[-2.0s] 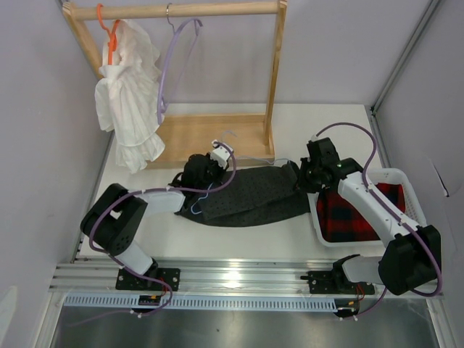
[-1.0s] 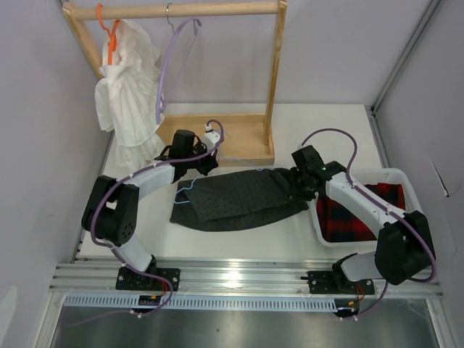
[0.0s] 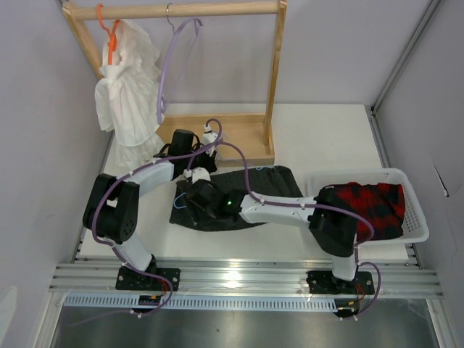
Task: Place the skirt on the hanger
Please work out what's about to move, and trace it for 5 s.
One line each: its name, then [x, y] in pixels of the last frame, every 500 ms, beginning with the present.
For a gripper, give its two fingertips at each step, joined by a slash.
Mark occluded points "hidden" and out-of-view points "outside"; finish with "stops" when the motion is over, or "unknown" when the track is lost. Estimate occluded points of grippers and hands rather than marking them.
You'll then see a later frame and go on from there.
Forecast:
dark grey dotted skirt: [236, 199] [236, 199] [238, 199] [240, 200] [240, 202] [237, 201] [232, 201] [223, 197] [217, 193] [213, 189] [206, 193]
light blue wire hanger: [220, 170] [220, 170] [220, 170] [222, 170] [221, 168] [219, 162] [216, 158] [215, 155] [213, 154] [210, 154] [209, 156]
robot's left gripper: [215, 169]/[216, 169] [213, 169]/[214, 169] [215, 169]/[215, 170] [215, 168]/[216, 168] [216, 165]/[216, 165] [213, 159]/[213, 159] [210, 156]/[210, 156] [211, 148]/[211, 148] [206, 145]/[206, 145] [208, 149]/[208, 149] [208, 150]/[208, 150]
robot's right gripper: [193, 214]/[207, 206] [193, 214]/[202, 209] [201, 217]/[201, 217] [208, 220]/[208, 220] [208, 227]/[209, 227] [212, 228]/[213, 227] [214, 232]/[214, 232] [204, 237]/[204, 236] [190, 224]/[207, 210] [258, 132]/[277, 129] [268, 139]/[282, 138]

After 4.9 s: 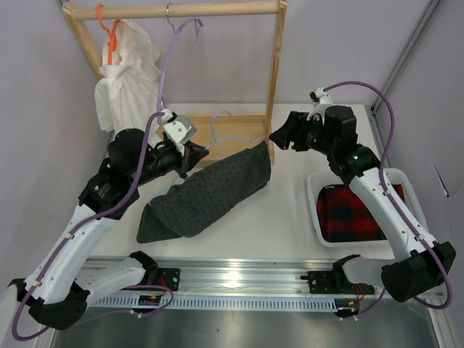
dark grey dotted skirt: [206, 193] [205, 193] [206, 193] [209, 191] [210, 189] [203, 175] [203, 159] [207, 137] [218, 109] [233, 96] [245, 100]
light blue wire hanger: [209, 156] [209, 156] [209, 155] [205, 147] [204, 145] [203, 130] [203, 109] [206, 85] [212, 60] [231, 50] [248, 54]
robot's left gripper: [208, 151]/[208, 151] [209, 150]/[209, 150] [209, 149]/[209, 149] [203, 139]/[203, 139] [198, 132]/[198, 132] [205, 119]/[205, 119] [198, 99]/[198, 99] [205, 73]/[205, 73] [211, 41]/[211, 41] [234, 34]/[234, 34] [253, 41]/[253, 41]
robot's right gripper: [270, 136]/[286, 135] [263, 151]/[273, 149] [260, 148]/[267, 147] [266, 146]/[267, 146] [273, 149]/[273, 149] [272, 143]/[274, 143] [268, 141]/[276, 141] [277, 136]/[288, 136] [289, 139]/[300, 139] [291, 142]/[302, 141] [292, 145]/[303, 144]

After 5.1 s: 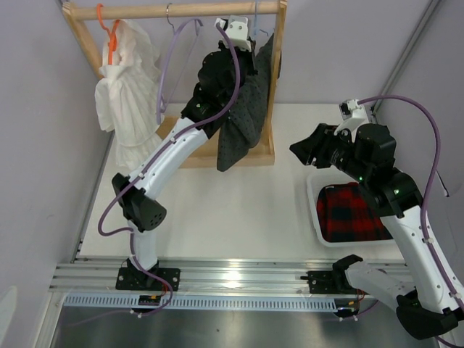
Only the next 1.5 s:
light blue wire hanger: [251, 55] [255, 59] [256, 61] [258, 64]
robot's left gripper: [255, 41]/[255, 41] [255, 52]/[262, 53] [221, 50]/[253, 56] [199, 143]/[224, 157]
robot's right gripper: [292, 146]/[303, 145] [291, 147]/[303, 147] [291, 147]/[305, 147] [293, 150]/[316, 152]

